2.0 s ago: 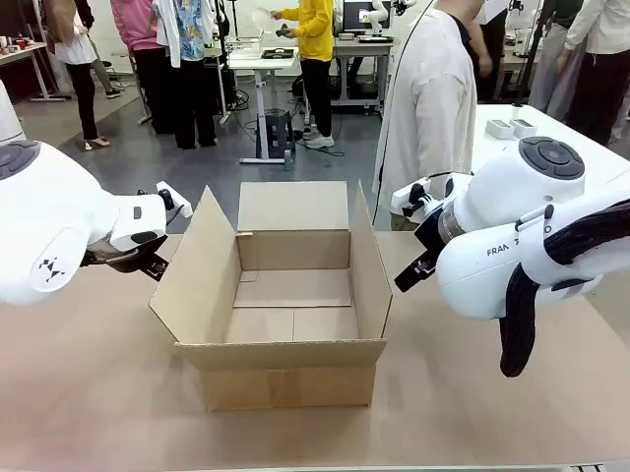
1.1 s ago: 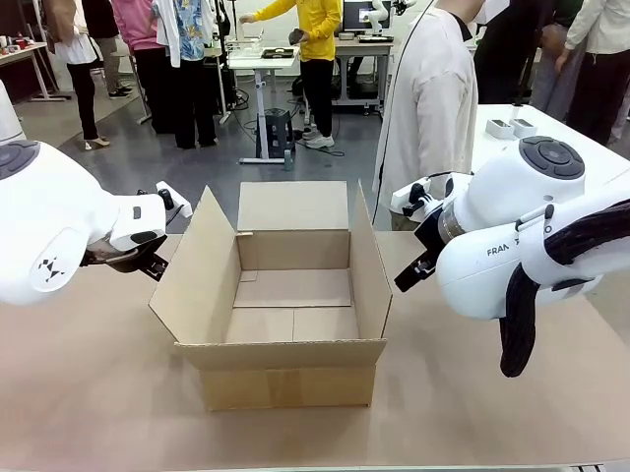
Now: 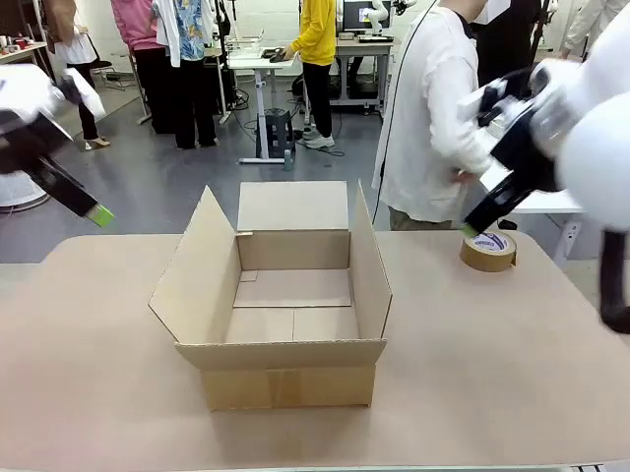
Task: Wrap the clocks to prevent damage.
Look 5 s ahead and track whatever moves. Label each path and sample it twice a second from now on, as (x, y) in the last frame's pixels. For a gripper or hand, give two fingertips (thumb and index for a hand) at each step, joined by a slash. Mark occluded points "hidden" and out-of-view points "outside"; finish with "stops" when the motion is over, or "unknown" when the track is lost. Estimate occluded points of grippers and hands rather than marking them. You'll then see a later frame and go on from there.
small white clock: hidden hidden (501, 128) (507, 130) (525, 145) (543, 162) stops
small white clock: hidden hidden (525, 127) (528, 127) hidden (569, 163) (569, 163) (569, 163) (569, 163) (569, 163) hidden
hand on the left: outside outside outside outside (589, 154)/(597, 155) (606, 171)/(612, 173) (624, 178)/(628, 182) (605, 178)/(611, 182) (554, 186)/(564, 193) (542, 160)/(552, 168) (576, 160)/(584, 169)
hand on the right: (467, 176)/(456, 180) outside (491, 127)/(505, 120) (491, 128)/(510, 121) outside outside outside outside (482, 144)/(491, 139) (486, 133)/(496, 125) (526, 142)/(529, 132)
robot's left gripper: (107, 221)/(82, 195) (80, 188)/(55, 161) (54, 173)/(68, 144) outside/(22, 119) outside outside outside outside (172, 121)/(172, 121) (191, 200)/(191, 200) (193, 203)/(193, 203)
robot's right gripper: (504, 201)/(467, 231) (547, 164)/(502, 196) (522, 155)/(510, 191) (577, 110)/(584, 143) (574, 128)/(575, 135) (564, 137)/(564, 144) (563, 141)/(563, 141) (557, 141)/(557, 142) (374, 156)/(374, 156) (362, 191)/(361, 191) (362, 194)/(361, 194)

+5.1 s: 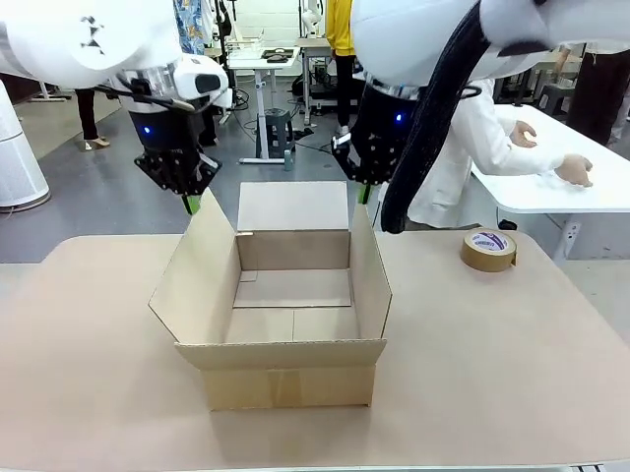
hand on the left: (585, 162)/(592, 171) (561, 147)/(575, 151) (559, 146)/(572, 151) outside outside outside outside outside outside outside outside
hand on the right: (535, 145)/(537, 135) (512, 137)/(518, 130) (539, 134)/(547, 123) outside outside outside outside outside outside outside outside
robot's left gripper: (194, 211)/(194, 211) (203, 242)/(203, 242) (187, 242)/(186, 242) (192, 278)/(192, 278) (192, 289)/(192, 289) (196, 283)/(196, 283) stops
robot's right gripper: (363, 202)/(362, 202) (363, 237)/(362, 237) (388, 243)/(387, 243) (398, 274)/(397, 274) (400, 280)/(399, 280) (401, 288)/(401, 288) stops

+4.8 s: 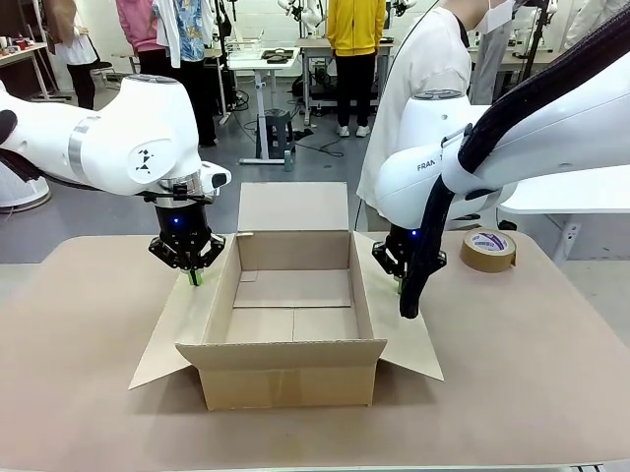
small white clock: hidden hidden hidden hidden (374, 155) (339, 151) (308, 190) (301, 267) (296, 314) stops
small white clock: hidden hidden hidden hidden (378, 144) (343, 144) (308, 202) (301, 253) (296, 283) stops
clear bubble wrap sheet: hidden hidden hidden hidden (377, 147) (343, 138) (308, 202) (300, 266) (295, 304) stops
hand on the left: outside outside outside outside (360, 129)/(349, 138) (316, 123)/(316, 136) (264, 182)/(265, 210) (273, 251)/(254, 272) (279, 293)/(248, 310) outside outside
hand on the right: outside outside outside outside outside (380, 143)/(375, 164) (352, 190)/(346, 228) (323, 242)/(340, 274) (305, 272)/(336, 302) outside outside
robot's left gripper: (197, 282)/(196, 282) (197, 282)/(196, 282) (197, 282)/(196, 282) (197, 282)/(196, 282) (197, 282)/(196, 282) (197, 282)/(196, 282) (197, 282)/(196, 282) (197, 282)/(196, 282) (197, 282)/(196, 282) (197, 282)/(196, 282) (181, 250)/(181, 250)
robot's right gripper: (402, 290)/(402, 290) (402, 290)/(402, 290) (402, 290)/(402, 290) (402, 290)/(402, 290) (402, 290)/(402, 290) (402, 290)/(402, 290) (402, 290)/(402, 290) (402, 290)/(402, 290) (402, 290)/(402, 290) (402, 290)/(402, 290) (420, 268)/(419, 268)

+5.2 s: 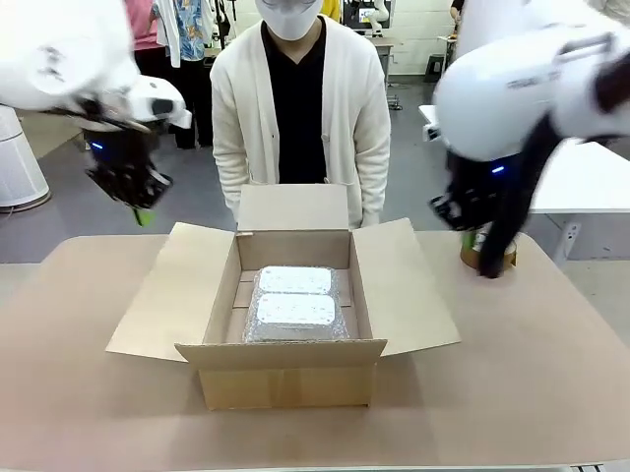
hand on the left: outside outside (239, 190)/(235, 202) (250, 241)/(235, 263) (261, 293)/(235, 325) (267, 285)/(244, 312) (273, 281)/(251, 306) (273, 281)/(253, 305) (273, 282)/(253, 305) stops
hand on the right: outside (350, 218)/(352, 233) (346, 191)/(348, 204) (330, 209)/(329, 221) (313, 227)/(311, 238) (327, 228)/(326, 240) (355, 225)/(357, 237) outside outside outside outside
robot's left gripper: (148, 224)/(148, 224) (66, 222)/(66, 222) (61, 231)/(61, 231) (53, 236)/(53, 236) (50, 242)/(50, 241) stops
robot's right gripper: (463, 246)/(463, 246) (565, 246)/(564, 247) (566, 256)/(565, 257) (570, 256)/(570, 257) (572, 260)/(573, 261) (573, 261)/(573, 261) (573, 261)/(573, 261) (520, 237)/(520, 237) (457, 262)/(458, 263) (456, 282)/(456, 283) (453, 282)/(453, 282)

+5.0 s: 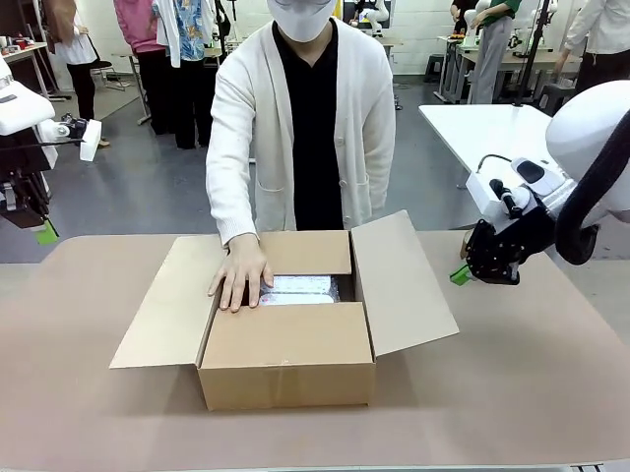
hand on the left: (272, 286)/(253, 307) (272, 287)/(253, 308) (271, 288)/(253, 308) (271, 289)/(253, 308) (270, 289)/(253, 308) (272, 288)/(254, 310) (266, 180)/(261, 192) outside outside outside outside
robot's left gripper: (50, 241)/(50, 241) (50, 241)/(50, 241) (50, 241)/(50, 241) (50, 241)/(50, 241) (50, 241)/(50, 241) (50, 241)/(50, 241) (50, 241)/(50, 241) (50, 241)/(50, 241) (50, 241)/(50, 241) (96, 249)/(97, 249) (112, 270)/(112, 270)
robot's right gripper: (453, 282)/(453, 282) (426, 298)/(426, 298) (395, 279)/(395, 279) (370, 276)/(370, 276) (331, 285)/(331, 285) (328, 293)/(328, 293) (335, 289)/(335, 290) stops

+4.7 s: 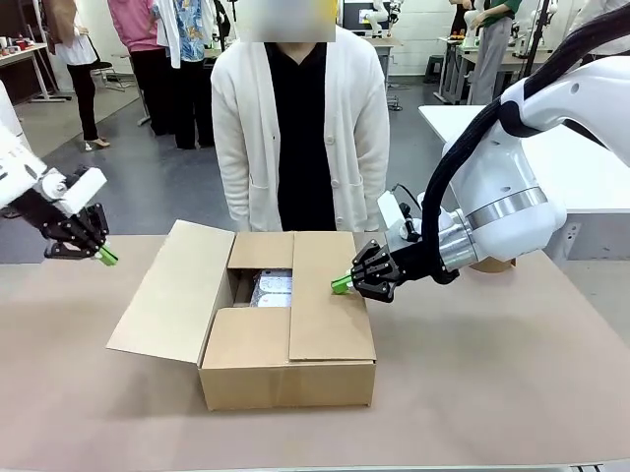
brown packing tape roll: (488, 250) (488, 250) (488, 250) (488, 250) (488, 250) (488, 250) (488, 250) (487, 248) (485, 246) (404, 195) (326, 169)
hand on the left: outside outside outside outside outside outside outside outside (257, 237)/(251, 248) (292, 198)/(289, 210) (292, 163)/(296, 178)
hand on the right: outside outside outside outside outside outside (357, 229)/(367, 240) (393, 230)/(407, 241) (454, 232)/(472, 242) (411, 195)/(403, 205) (343, 160)/(340, 173)
robot's left gripper: (113, 264)/(113, 263) (110, 272)/(110, 272) (112, 272)/(112, 272) (151, 282)/(151, 282) (171, 280)/(171, 280) (196, 268)/(196, 268) (235, 282)/(235, 281) (240, 281)/(241, 281) stops

